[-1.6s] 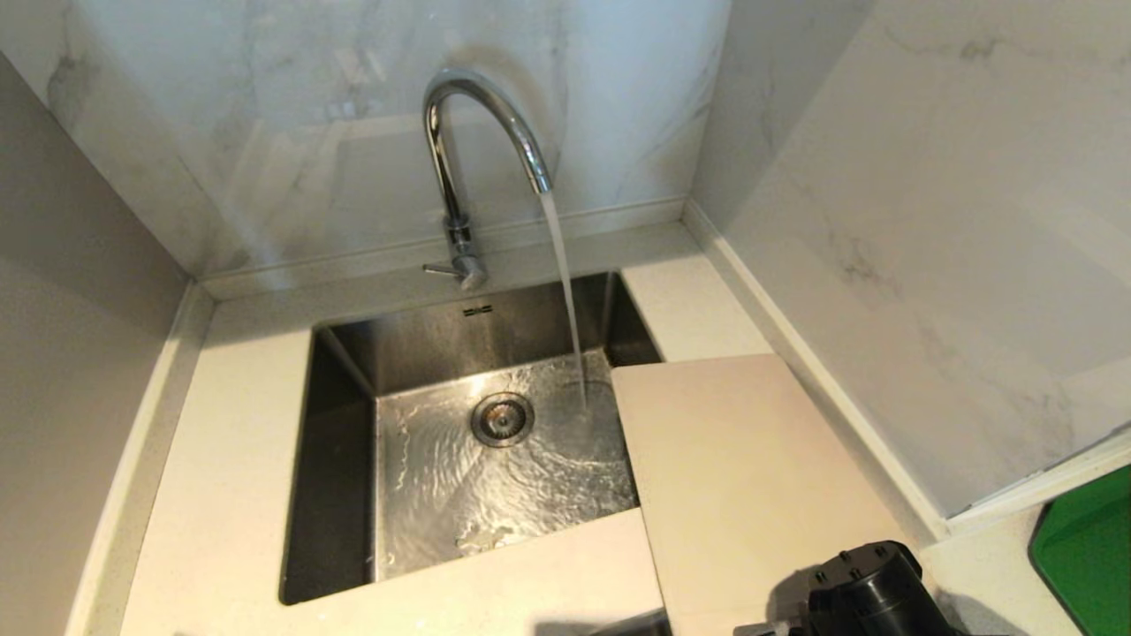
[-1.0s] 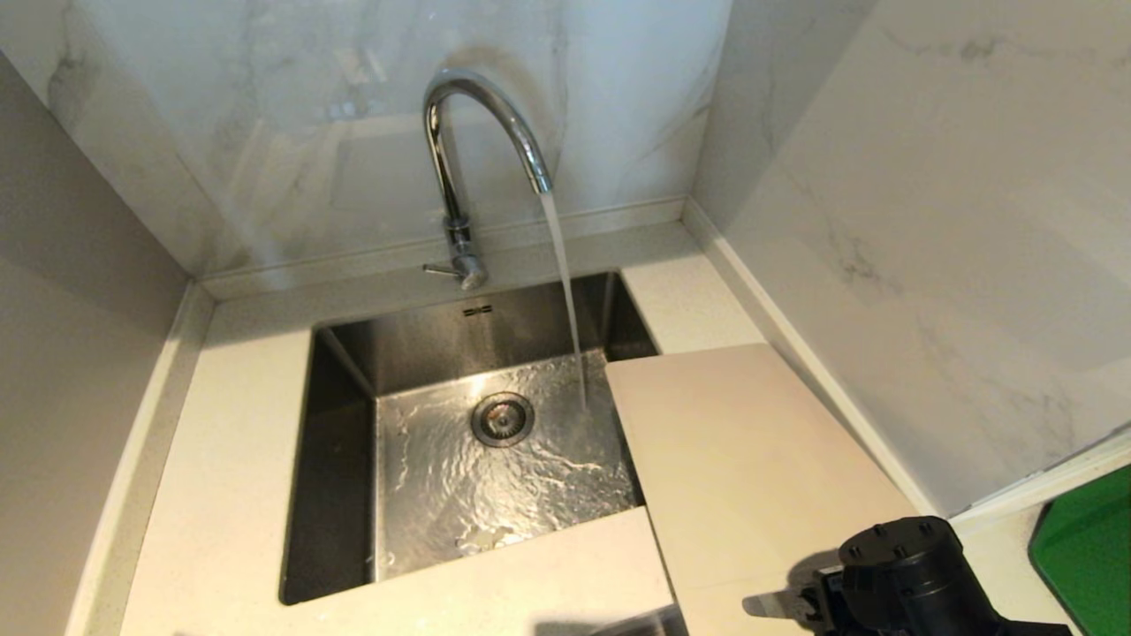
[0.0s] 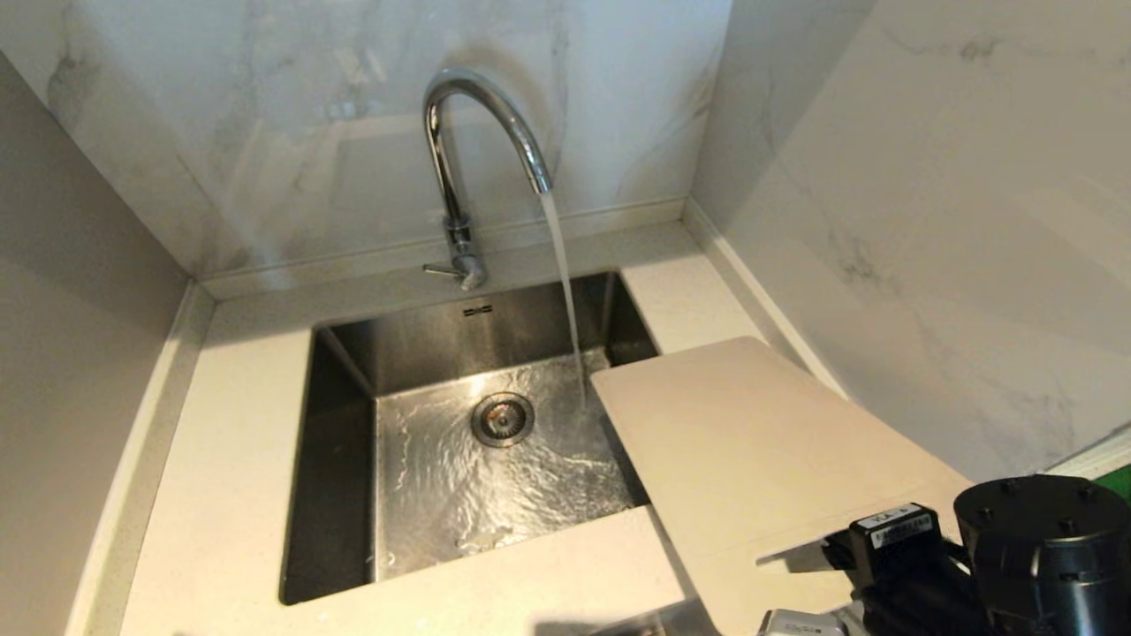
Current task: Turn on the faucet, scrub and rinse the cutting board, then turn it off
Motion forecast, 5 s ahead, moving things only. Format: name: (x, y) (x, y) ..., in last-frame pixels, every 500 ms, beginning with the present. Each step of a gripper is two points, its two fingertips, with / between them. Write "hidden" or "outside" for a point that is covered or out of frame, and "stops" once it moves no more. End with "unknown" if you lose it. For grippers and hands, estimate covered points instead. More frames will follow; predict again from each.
beige cutting board: (774, 489) (754, 474) (734, 458) (712, 445) (656, 467) (603, 488) (580, 494) (552, 500) (560, 497) (585, 490) (564, 481)
robot's right gripper: (831, 547)/(828, 535) (821, 486)/(818, 475) (806, 475)/(803, 464) (777, 490)/(774, 479) (723, 525)/(719, 513) (692, 546)/(687, 536) (658, 567)/(652, 558) (667, 522)/(662, 514) (681, 498)/(673, 492) (694, 478)/(687, 472) (676, 432)/(668, 427)

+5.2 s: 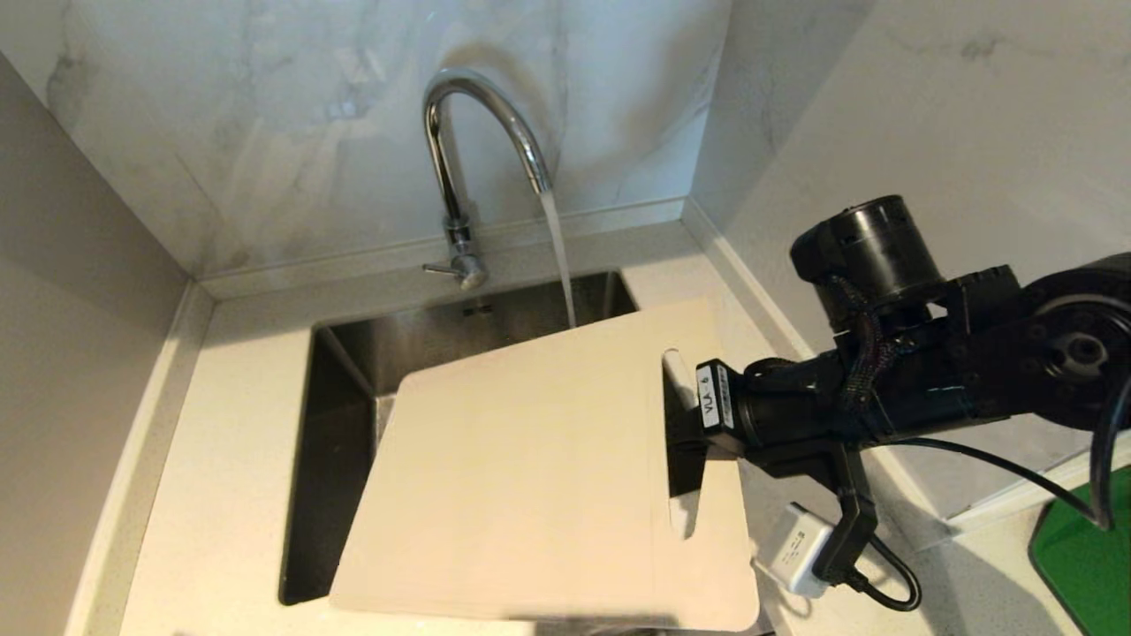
beige cutting board: (555, 477) (560, 499) (557, 469) (540, 442) (527, 420) (523, 429) (526, 417) (529, 405) (532, 396) (539, 385) (543, 376)
robot's right gripper: (661, 446)/(653, 443) (659, 463)/(651, 460) (658, 441)/(651, 438) (641, 402)/(634, 399) (621, 385)/(614, 382) (612, 396)/(605, 394) (609, 391)/(602, 388) (616, 386)/(610, 383) (613, 375)/(608, 372) (617, 366)/(612, 363) (621, 357)/(616, 355)

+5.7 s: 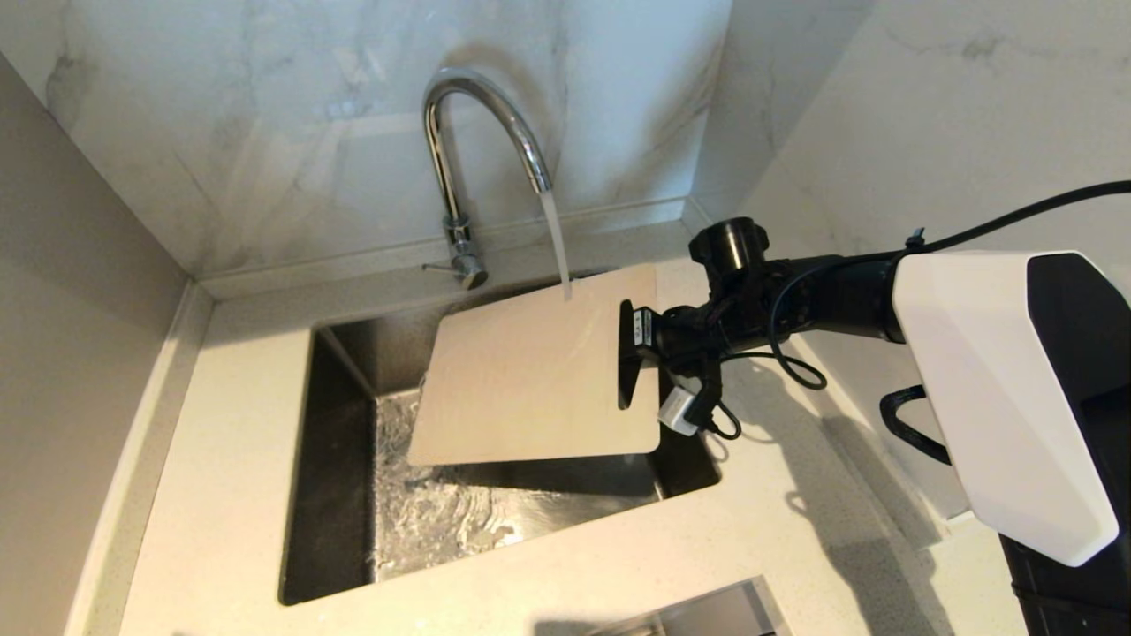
beige cutting board: (539, 371) (532, 369) (534, 371) (528, 393) (502, 399) (494, 414) (512, 420) stops
robot's right gripper: (616, 360)/(611, 358) (611, 360)/(607, 357) (612, 361)/(607, 358) (605, 375)/(600, 373) (586, 377)/(580, 375) (585, 390)/(579, 387) stops

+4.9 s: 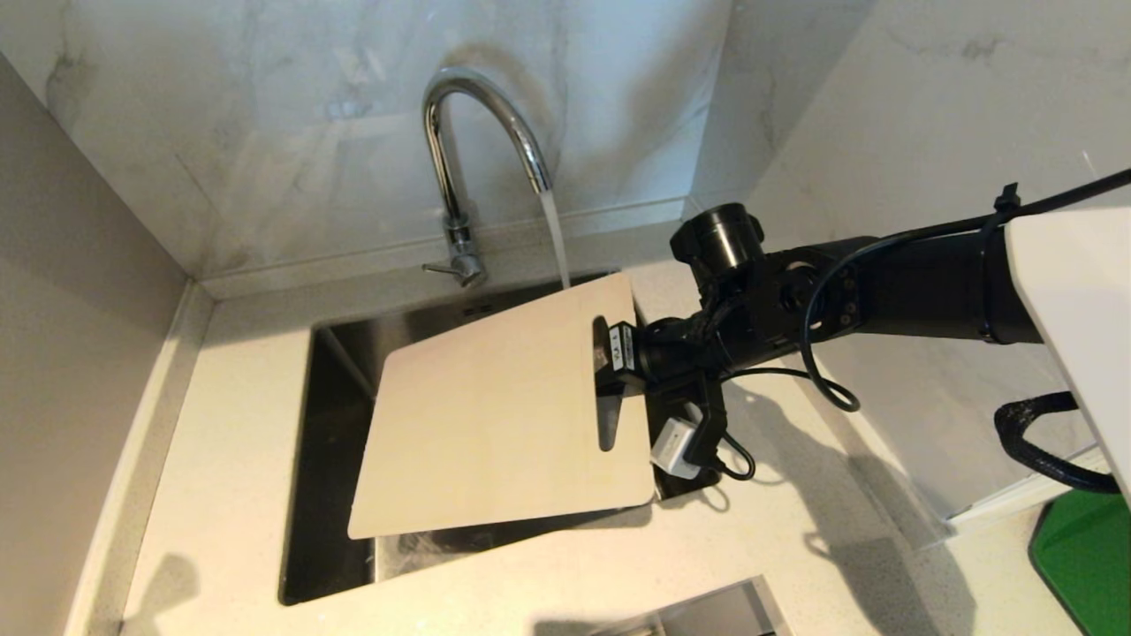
yellow and green sponge: hidden hidden hidden hidden hidden hidden hidden (4, 375) (24, 342) (49, 300) (102, 279)
robot's left gripper: outside outside outside outside outside outside outside outside (1, 361)/(4, 361) (7, 320)/(10, 320) (89, 310)/(91, 309)

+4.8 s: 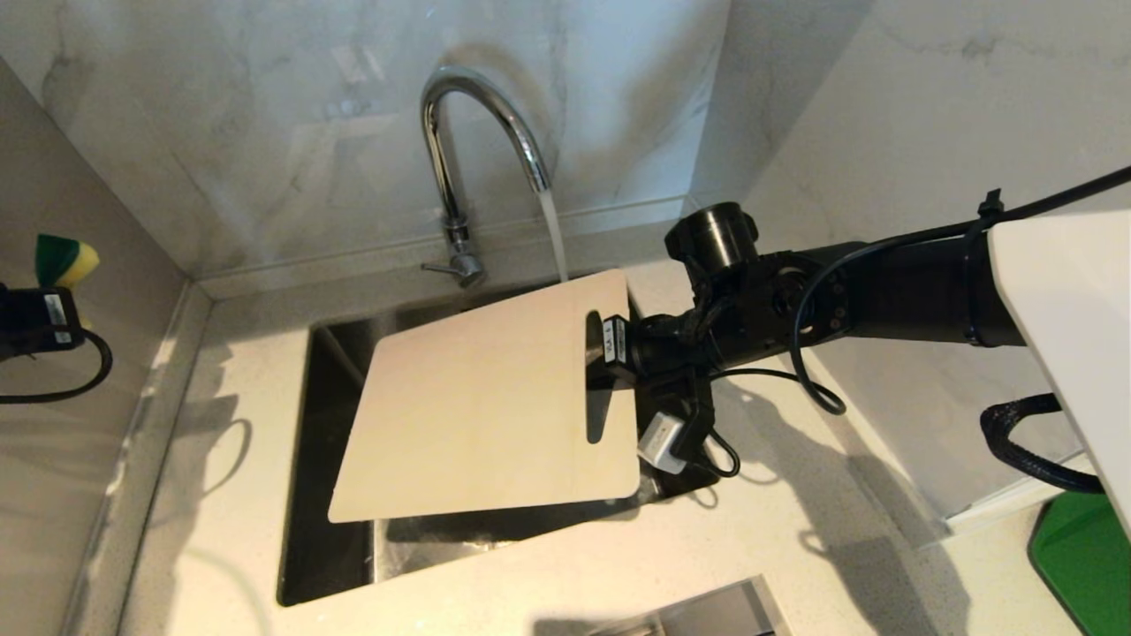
beige cutting board: (491, 406) (500, 404) (498, 404) (473, 411) (461, 413) (466, 415) (479, 414) (482, 412) (481, 407) (466, 405) (442, 412)
yellow and green sponge: (64, 276) (160, 283) (264, 279) (391, 263) (487, 277) (492, 301) (462, 325) (413, 347) (354, 368) (348, 318) (461, 260)
robot's left gripper: (47, 311)/(50, 311) (152, 303)/(153, 302) (256, 301)/(257, 300) (381, 288)/(382, 287) (496, 290)/(497, 290) (484, 318)/(485, 317) (457, 347)/(458, 346) (407, 366)/(408, 365) (350, 388)/(351, 387) (339, 341)/(339, 340) (459, 266)/(460, 265)
robot's right gripper: (584, 384)/(579, 381) (591, 384)/(586, 381) (589, 382)/(584, 379) (565, 384)/(559, 381) (559, 385)/(553, 382) (559, 385)/(553, 382) (559, 379)/(554, 376) (559, 375)/(554, 372) (560, 371)/(555, 368) (561, 370)/(555, 367) (547, 373)/(541, 370)

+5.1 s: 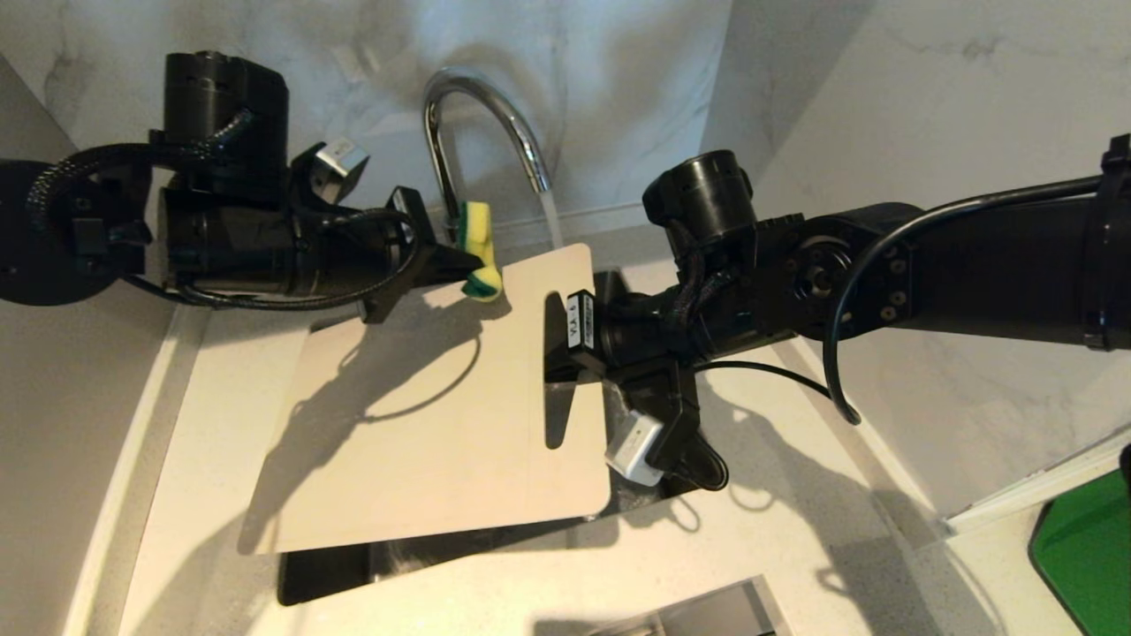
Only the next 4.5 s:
beige cutting board: (438, 413) (448, 417) (458, 422) (466, 424) (461, 423) (450, 418) (436, 410) (439, 415) (465, 417) (480, 415)
yellow and green sponge: (477, 253) (481, 278) (439, 310) (378, 344) (326, 352) (349, 335) (453, 315) (479, 346) (454, 383) (373, 430)
robot's left gripper: (473, 271)/(474, 270) (490, 304)/(491, 303) (438, 325)/(439, 324) (374, 368)/(375, 367) (320, 377)/(320, 376) (302, 326)/(302, 325) (439, 316)/(440, 315) (475, 368)/(476, 366) (447, 405)/(448, 404) (368, 451)/(369, 450)

